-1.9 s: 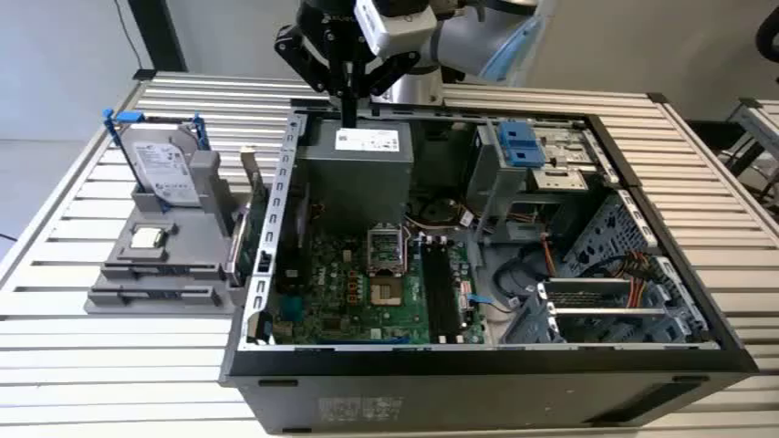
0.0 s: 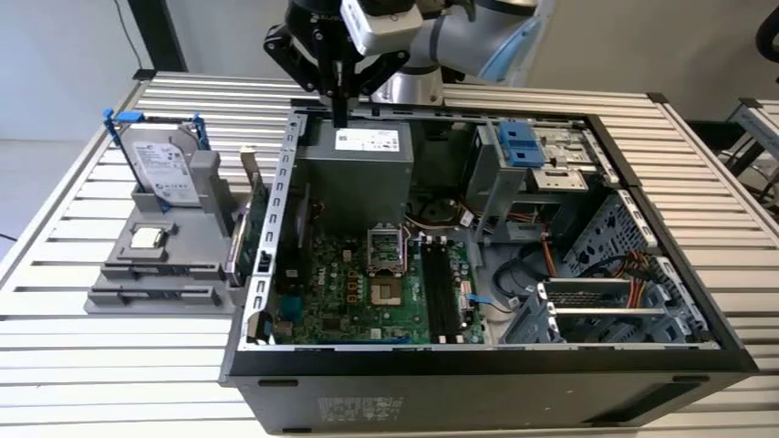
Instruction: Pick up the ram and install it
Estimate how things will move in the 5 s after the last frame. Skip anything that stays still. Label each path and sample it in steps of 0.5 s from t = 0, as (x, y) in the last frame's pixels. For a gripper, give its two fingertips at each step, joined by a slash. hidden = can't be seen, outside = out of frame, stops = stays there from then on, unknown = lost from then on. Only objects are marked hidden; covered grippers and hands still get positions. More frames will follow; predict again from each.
gripper: (343, 122)/(343, 122) (336, 122)/(336, 122) (328, 121)/(328, 121) (322, 121)/(322, 121) (316, 121)/(316, 121) (309, 121)/(309, 121) (303, 121)/(303, 121) (297, 120)/(297, 120) (290, 120)/(290, 120) (283, 120)/(283, 120) (275, 120)/(275, 120)

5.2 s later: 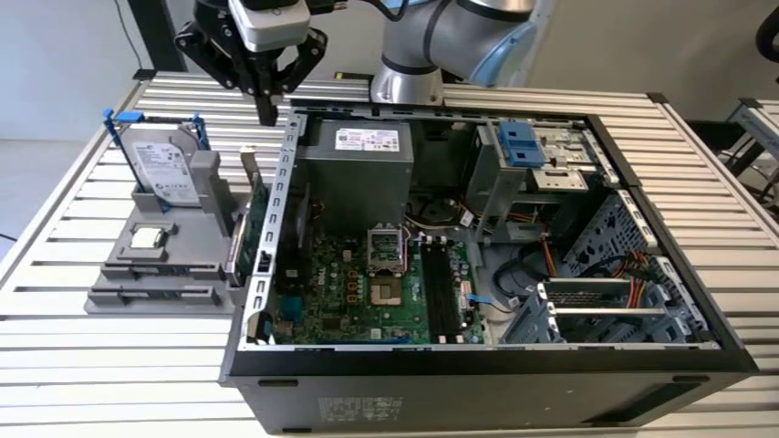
gripper: (272, 120)/(272, 120) (265, 119)/(265, 119) (258, 119)/(258, 119) (248, 119)/(248, 119) (237, 118)/(237, 118) (224, 118)/(224, 118) (212, 118)/(212, 118) (201, 117)/(201, 117) (191, 117)/(191, 117) (179, 117)/(179, 117) (167, 117)/(167, 117)

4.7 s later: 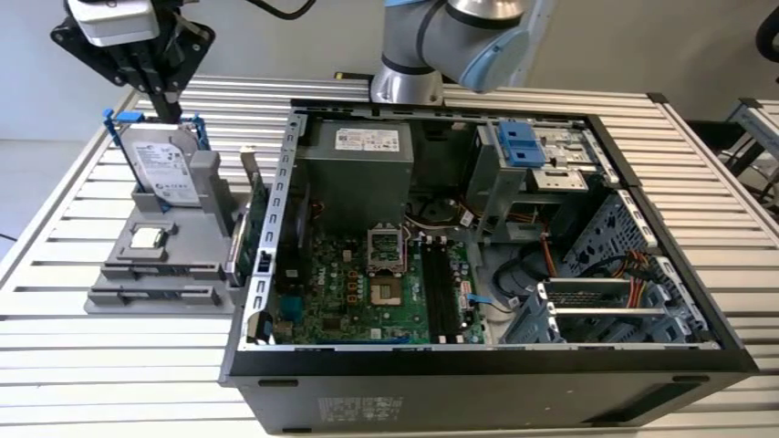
gripper: (174, 117)/(174, 117) (162, 116)/(162, 116) (150, 116)/(150, 116) (140, 116)/(140, 116) (130, 115)/(130, 115) (127, 115)/(127, 115) (126, 116)/(126, 116) (123, 122)/(123, 122) (117, 133)/(117, 133) (109, 145)/(109, 145) (102, 153)/(102, 153)

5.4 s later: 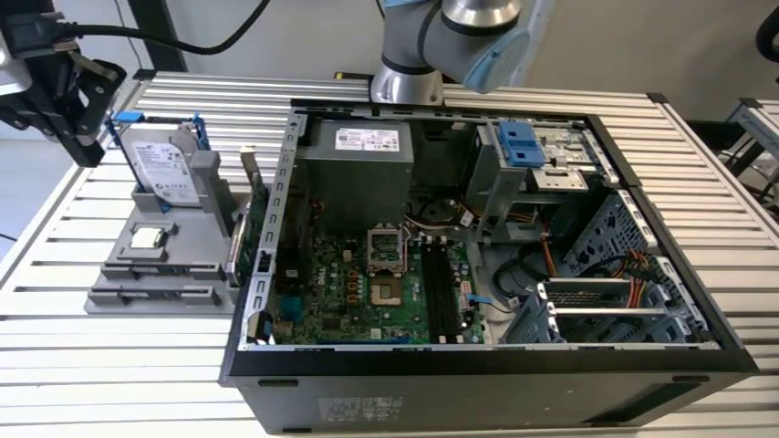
gripper: (94, 158)/(94, 158) (85, 165)/(85, 165) (79, 168)/(79, 168) stops

